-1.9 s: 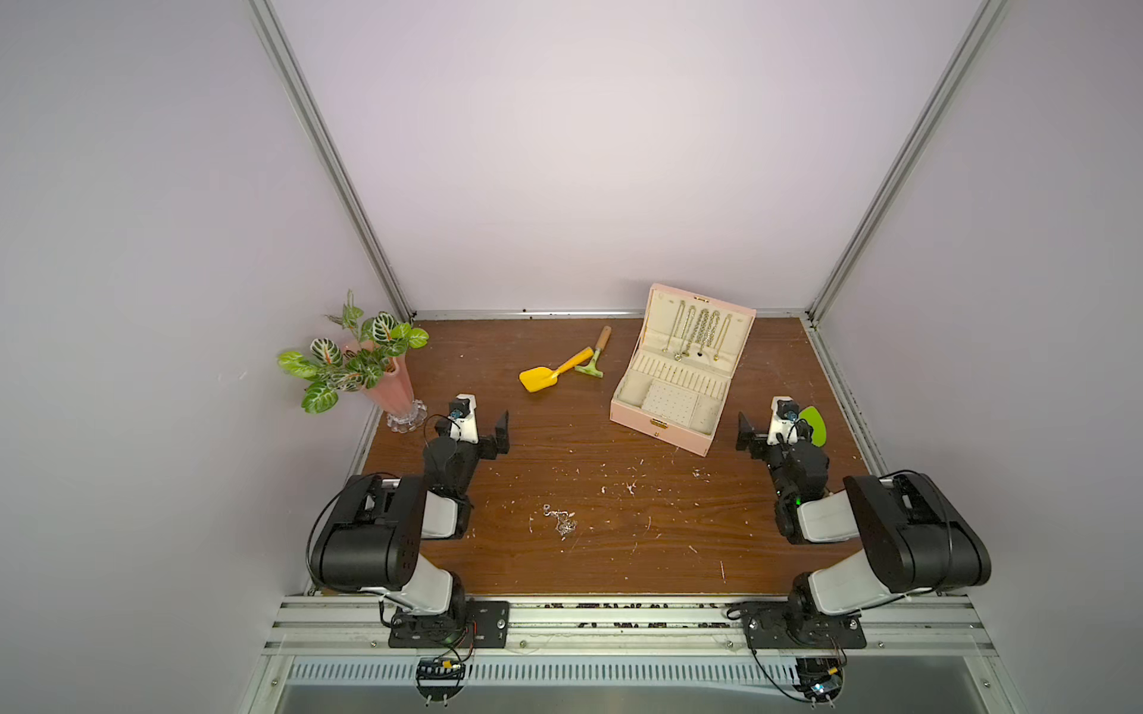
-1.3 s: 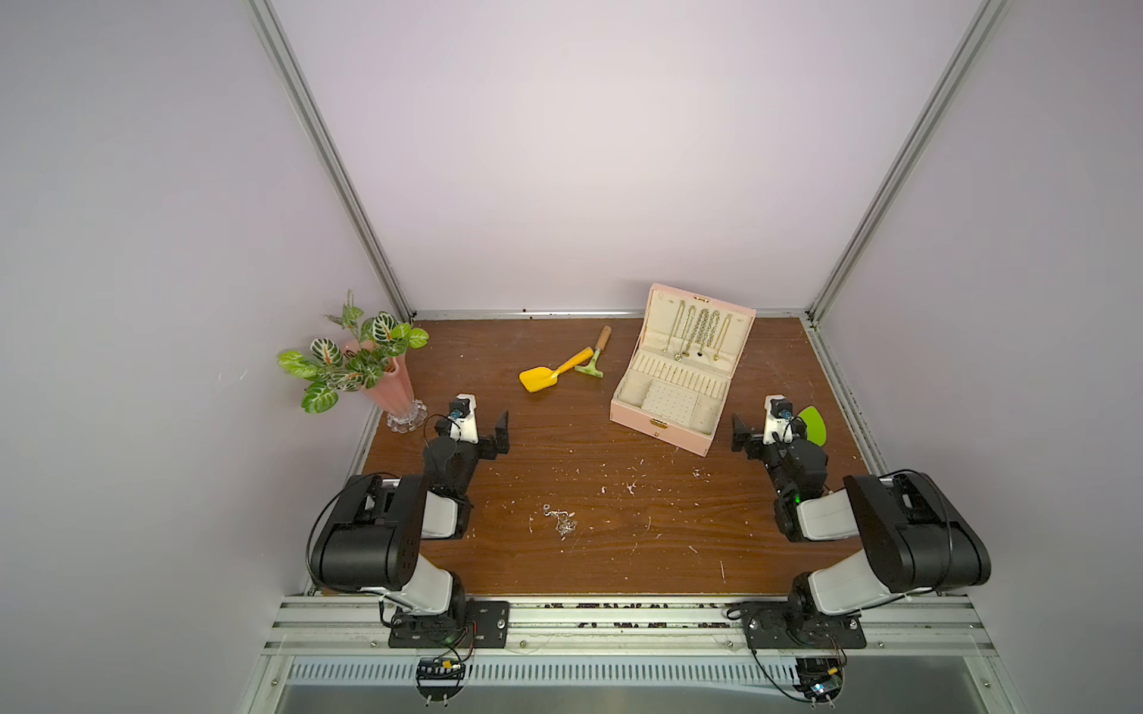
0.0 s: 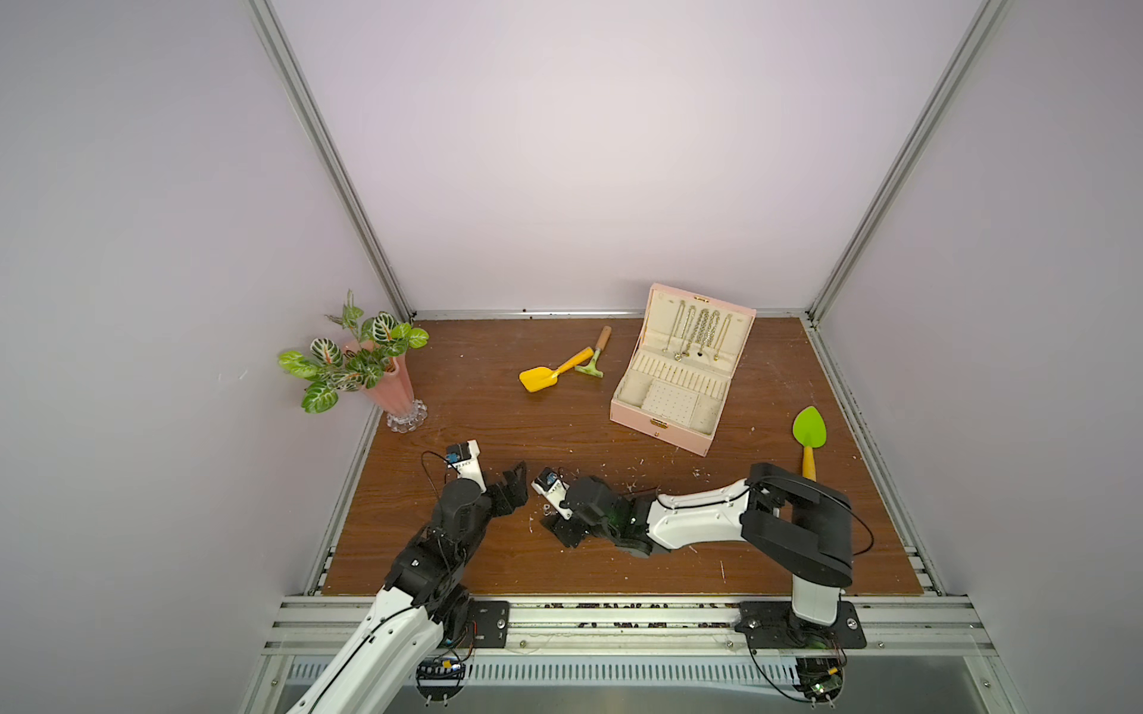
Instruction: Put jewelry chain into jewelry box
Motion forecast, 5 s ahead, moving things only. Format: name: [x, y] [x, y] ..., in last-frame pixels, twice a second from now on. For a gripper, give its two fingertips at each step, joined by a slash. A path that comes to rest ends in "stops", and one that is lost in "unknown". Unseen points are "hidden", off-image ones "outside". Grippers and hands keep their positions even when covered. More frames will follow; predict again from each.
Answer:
silver jewelry chain: [561, 521] hidden hidden [561, 521] hidden hidden hidden [562, 521] [580, 524] [602, 533] [605, 534]
robot's left gripper: [486, 474]/[523, 465] [487, 478]/[524, 469] [488, 477]/[525, 468] [513, 476]/[544, 474] [506, 479]/[536, 473] [503, 483]/[533, 476] [503, 486]/[532, 478] [524, 487]/[545, 480] [549, 495]/[565, 492] [560, 495]/[576, 494] [563, 495]/[579, 496]
robot's right gripper: [541, 519]/[556, 499] [541, 512]/[552, 498] [544, 505]/[547, 501] [564, 494]/[567, 492] [543, 500]/[553, 489] [546, 515]/[555, 503] [549, 507]/[550, 507] [561, 509]/[561, 508] [587, 512]/[587, 512] [627, 535]/[633, 530] [611, 528]/[622, 521]

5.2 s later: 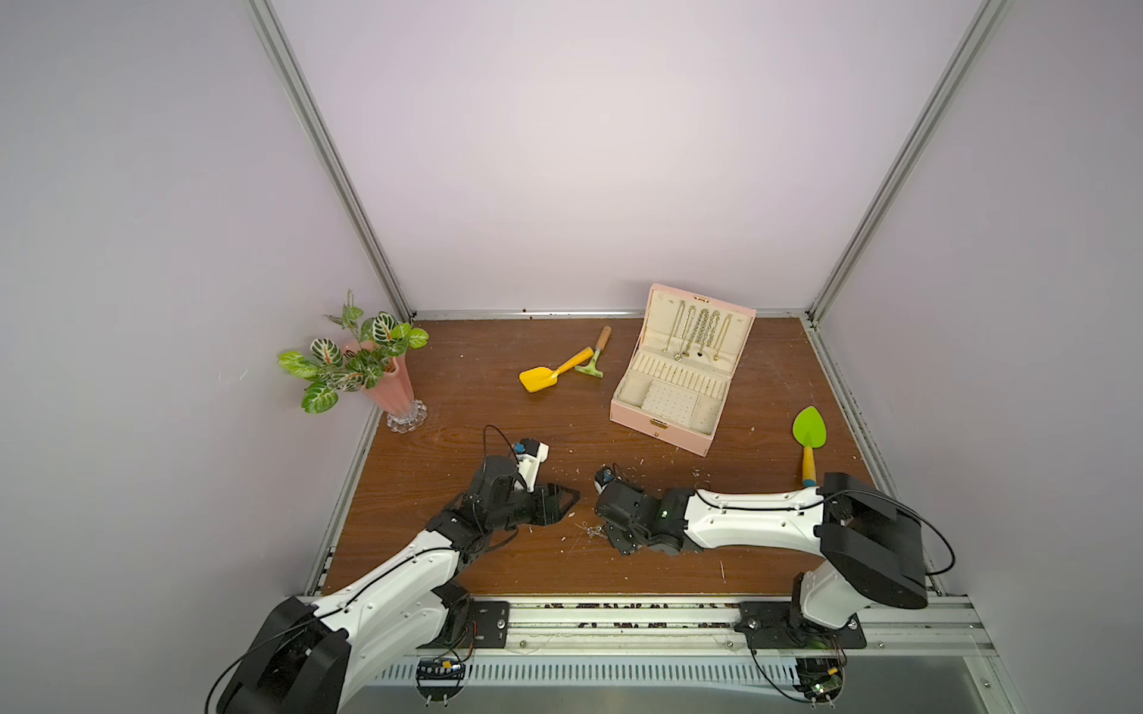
silver jewelry chain: [605, 534] [605, 534] [605, 534] [586, 523] [570, 515] [564, 512] hidden hidden hidden [584, 503] [603, 472]
robot's left gripper: [563, 495]/[579, 496] [564, 494]/[580, 495] [565, 492]/[580, 494] [583, 468]/[597, 478] [574, 459]/[592, 466] [529, 471]/[550, 468] [521, 482]/[543, 476] [517, 486]/[538, 480] [518, 478]/[540, 472] [538, 450]/[557, 452] [582, 442]/[595, 454]
robot's right gripper: [612, 530]/[623, 523] [610, 529]/[618, 523] [612, 524]/[616, 521] [622, 484]/[625, 483] [610, 483]/[619, 477] [560, 521]/[565, 507] [551, 530]/[551, 514] [552, 530]/[552, 520] [555, 524]/[555, 524] [574, 489]/[574, 489] [598, 442]/[598, 442]

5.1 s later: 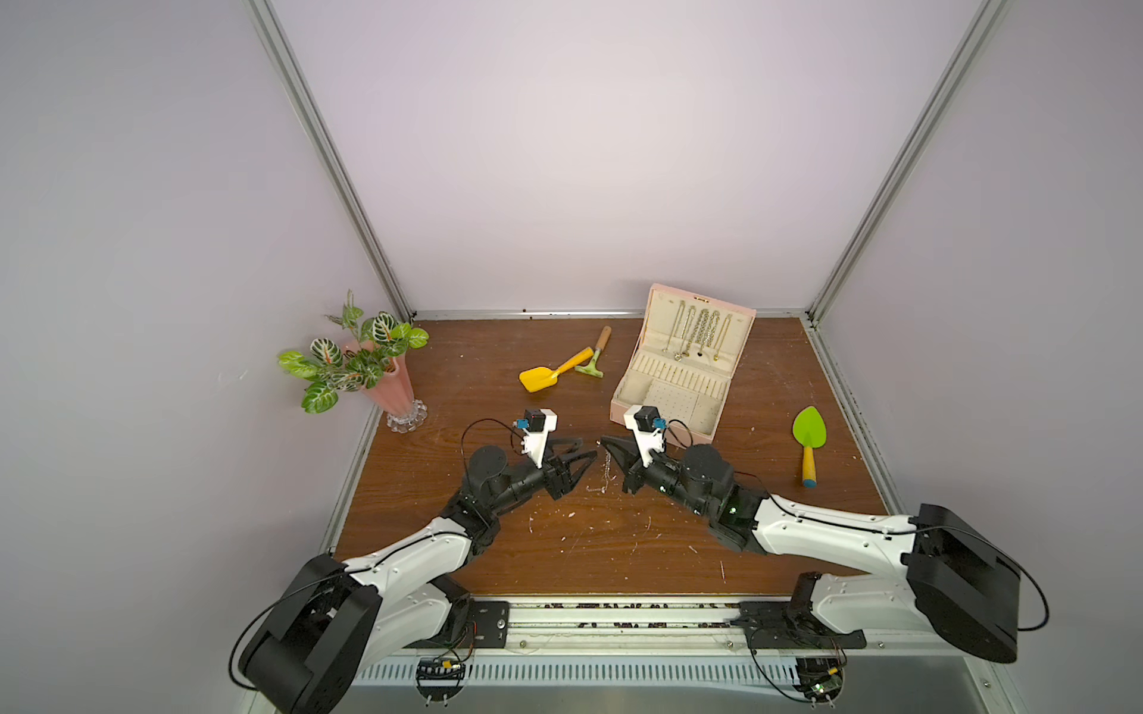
silver jewelry chain: [605, 468] [620, 458] [627, 455] [628, 454] [629, 451] [630, 456] [629, 470] [620, 484] [606, 492] [601, 483] [596, 478]
robot's left gripper: [583, 442]/[596, 454] [607, 444]/[617, 463] [630, 443]/[636, 458] [637, 448]/[640, 458] [639, 452]/[639, 453] [638, 461]/[638, 461] [643, 449]/[644, 450] [633, 461]/[634, 462] [617, 469]/[617, 470] [606, 459]/[607, 460] [604, 450]/[605, 451]
robot's right gripper: [601, 437]/[601, 437] [621, 421]/[621, 421] [624, 419]/[624, 419] [625, 418]/[625, 418] [630, 413]/[631, 413] [640, 431]/[640, 431] [655, 432]/[679, 429] [709, 411]/[736, 418] [711, 401]/[732, 405] [710, 408]/[723, 409] [717, 420]/[721, 420]

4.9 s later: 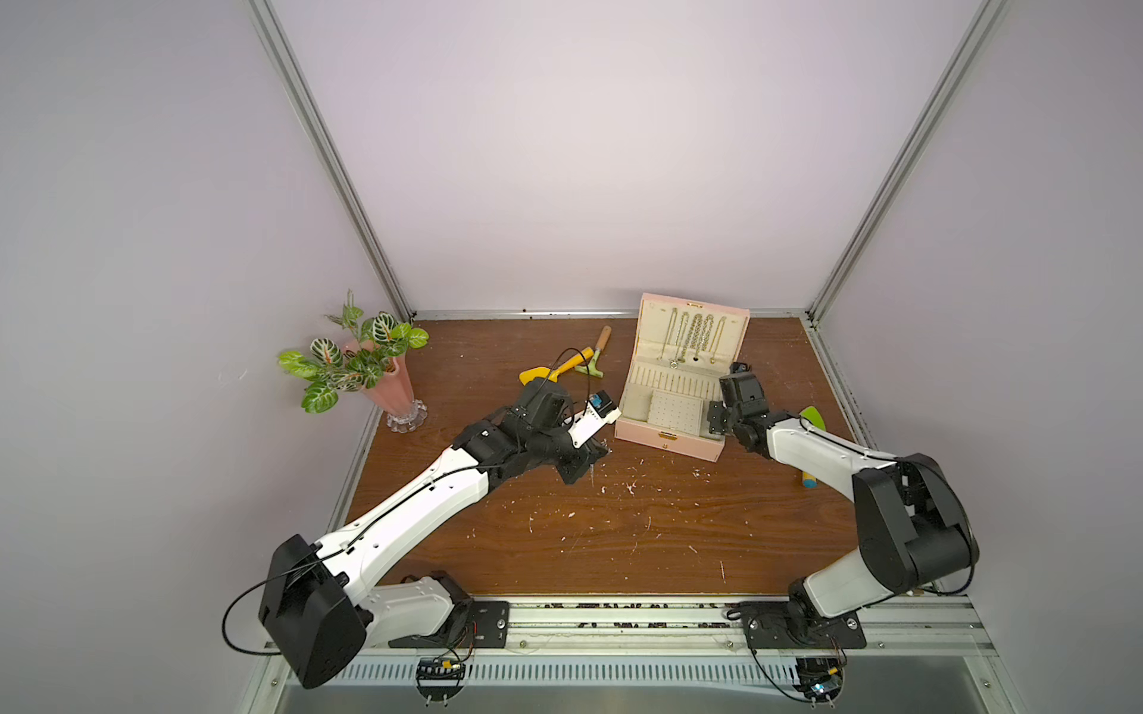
pink jewelry box: [680, 378] [665, 420] [657, 437] stops
robot's right gripper: [718, 413]/[723, 413] [708, 456]/[711, 456] [699, 455]/[725, 453] [646, 422]/[657, 407] [621, 383]/[628, 370] [616, 377]/[623, 365] [616, 372]/[622, 360] [617, 364]/[618, 364] [619, 370]/[619, 370] stops

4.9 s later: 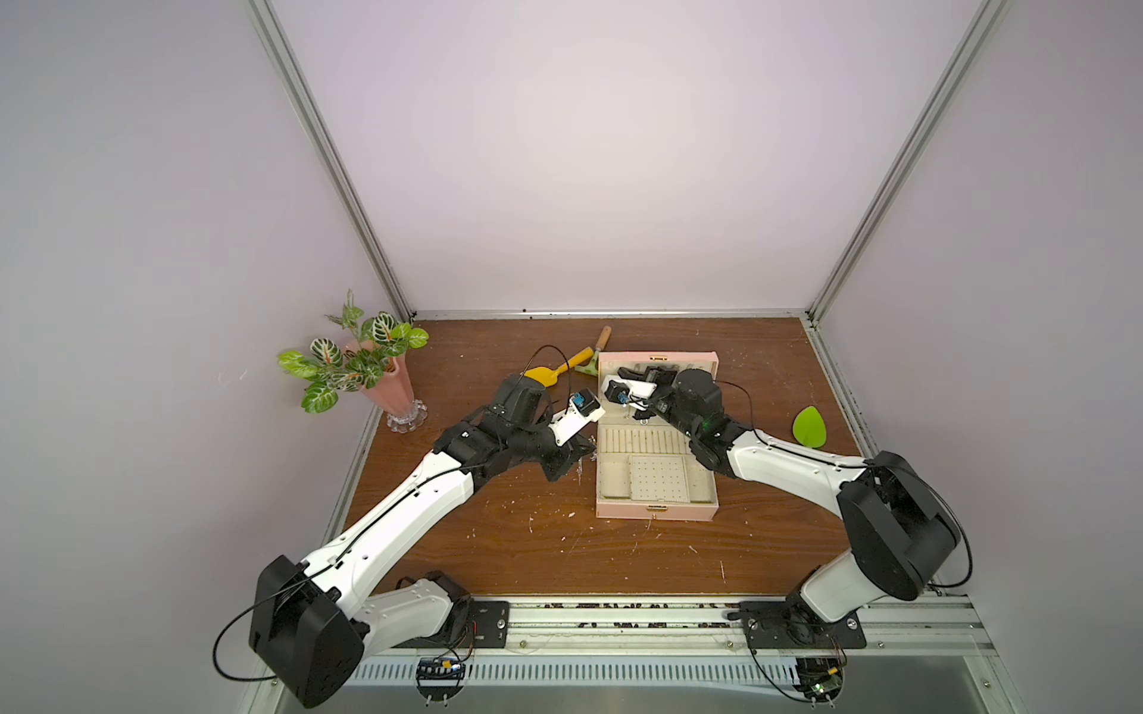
silver jewelry chain: [580, 469] [580, 469] [584, 466] [601, 438] [617, 418] [623, 411] [627, 406] [629, 403] [627, 397] stops
robot's left gripper: [592, 447]/[593, 447] [592, 447]/[593, 447] [595, 446]/[596, 447] [611, 413]/[611, 413] [631, 399]/[632, 400] [634, 393]/[635, 394] [631, 393]/[632, 393] [620, 390]/[621, 391] [616, 377]/[617, 378] [612, 368]/[614, 370] [612, 366]/[615, 368]
robot's right gripper: [618, 373]/[618, 373] [618, 387]/[622, 376] [633, 419]/[647, 394] [627, 446]/[641, 419] [621, 421]/[634, 404] [624, 399]/[632, 390] [630, 388]/[631, 387] [633, 378]/[634, 378] [630, 375]/[630, 375] [626, 366]/[627, 365] [629, 364]/[629, 364]

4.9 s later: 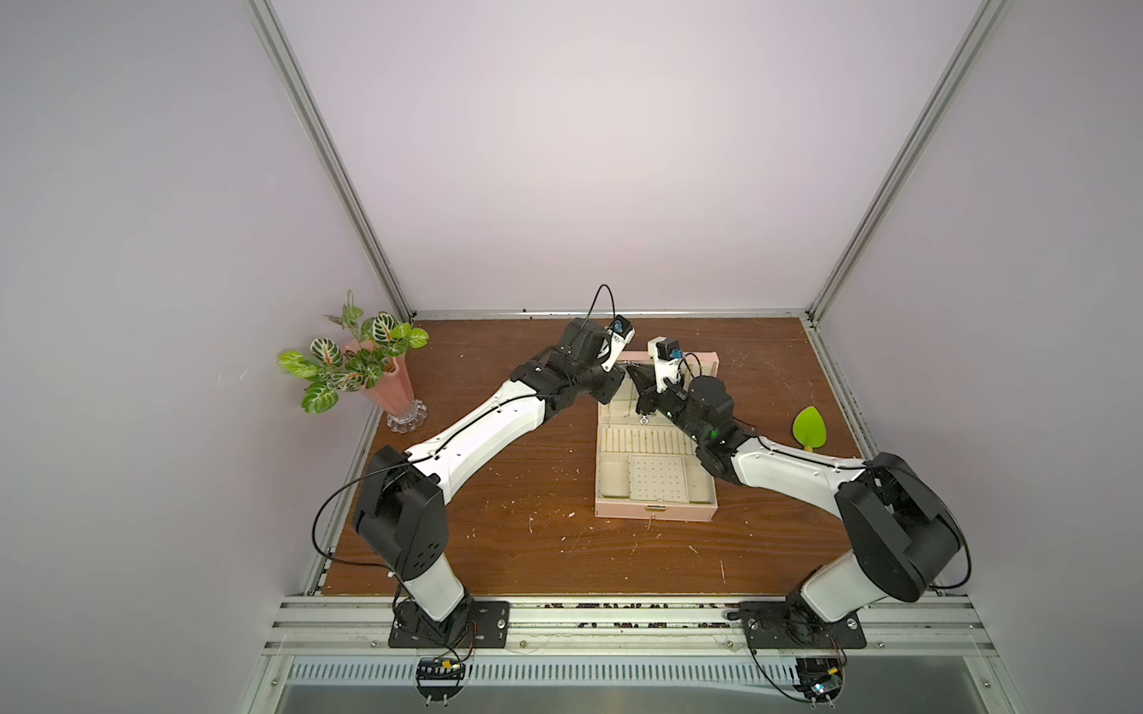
robot's right gripper: [628, 364]/[629, 364] [627, 363]/[627, 363] [627, 361]/[628, 361] [627, 361]/[627, 361] [626, 361]/[627, 360] [626, 360]/[627, 360] [626, 360]/[627, 360] [626, 360]/[627, 360] [626, 360]/[631, 358] [626, 360]/[632, 357] [643, 371]/[659, 363]

